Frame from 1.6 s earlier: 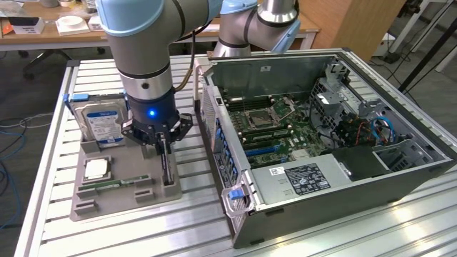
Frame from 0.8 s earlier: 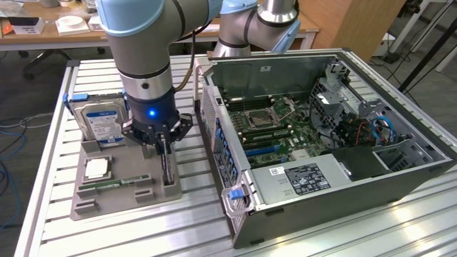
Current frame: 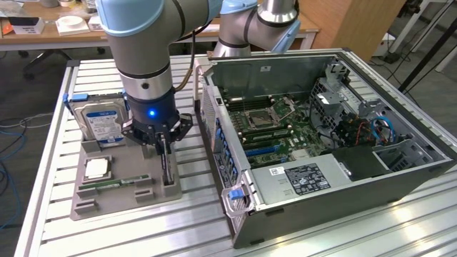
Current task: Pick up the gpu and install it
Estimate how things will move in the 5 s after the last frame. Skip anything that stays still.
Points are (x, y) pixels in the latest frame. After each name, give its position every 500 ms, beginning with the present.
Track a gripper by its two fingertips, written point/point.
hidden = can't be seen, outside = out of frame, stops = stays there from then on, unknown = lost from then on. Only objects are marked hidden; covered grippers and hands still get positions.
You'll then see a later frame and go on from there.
black graphics card: (166, 161) (166, 159) (166, 157) (165, 155) (164, 153) (164, 152) (164, 151) (164, 151) (164, 151) (163, 148) (163, 146)
gripper: (168, 152)/(160, 153) (168, 151)/(160, 152) (167, 149)/(159, 150) (167, 146)/(159, 147) (167, 144)/(159, 145) (166, 142)/(158, 143) (166, 142)/(158, 143) (166, 142)/(158, 143) (166, 142)/(158, 143) (166, 140)/(158, 141) (166, 137)/(157, 138)

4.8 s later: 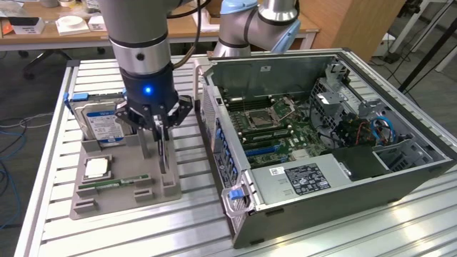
black graphics card: (163, 147) (162, 145) (162, 142) (162, 140) (161, 138) (161, 136) (161, 135) (161, 134) (161, 132) stops
gripper: (166, 138)/(158, 139) (166, 135)/(157, 136) (165, 132)/(157, 133) (165, 130)/(156, 131) (165, 129)/(156, 130) (165, 128)/(156, 129) (165, 127)/(156, 128) (164, 126)/(155, 127) (164, 125)/(155, 125) (164, 123)/(155, 124) (164, 121)/(155, 122)

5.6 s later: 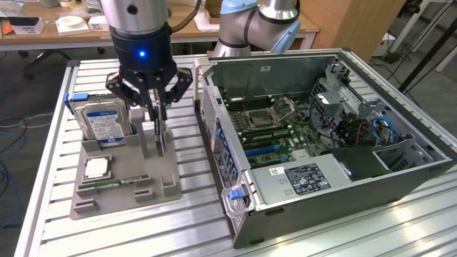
black graphics card: (160, 127) (160, 124) (159, 122) (159, 120) (159, 118) (159, 117) (159, 116) (159, 115) (159, 114) stops
gripper: (163, 118)/(154, 119) (163, 116)/(154, 117) (163, 114)/(154, 115) (163, 112)/(153, 113) (163, 111)/(153, 111) (162, 109)/(153, 110) (162, 108)/(153, 109) (162, 107)/(153, 108) (162, 106)/(152, 106) stops

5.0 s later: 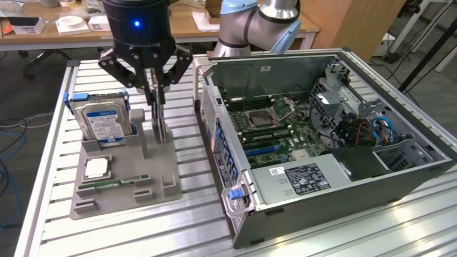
black graphics card: (158, 110) (157, 106) (156, 102) (156, 98) (155, 93) (154, 89) (154, 84) (153, 83) stops
gripper: (162, 102)/(152, 103) (161, 99)/(151, 100) (161, 94)/(150, 95) (160, 90)/(150, 91) (159, 85)/(149, 86) (159, 81)/(148, 82) (158, 77)/(148, 78) (158, 74)/(147, 75) stops

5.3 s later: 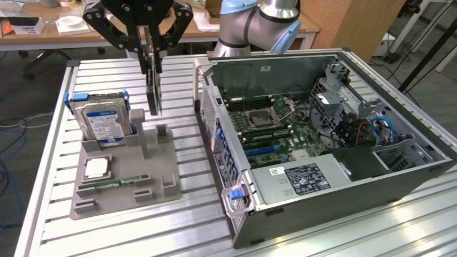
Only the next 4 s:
black graphics card: (153, 79) (153, 77) (156, 77) (159, 76) (163, 76) (166, 75) (168, 75) (171, 75) (174, 74)
gripper: (158, 72)/(147, 73) (158, 70)/(147, 71) (160, 70)/(149, 71) (164, 70)/(153, 70) (167, 70)/(156, 70) (169, 69)/(158, 70) (172, 69)/(161, 70) (175, 69)/(164, 70) (177, 69)/(167, 69)

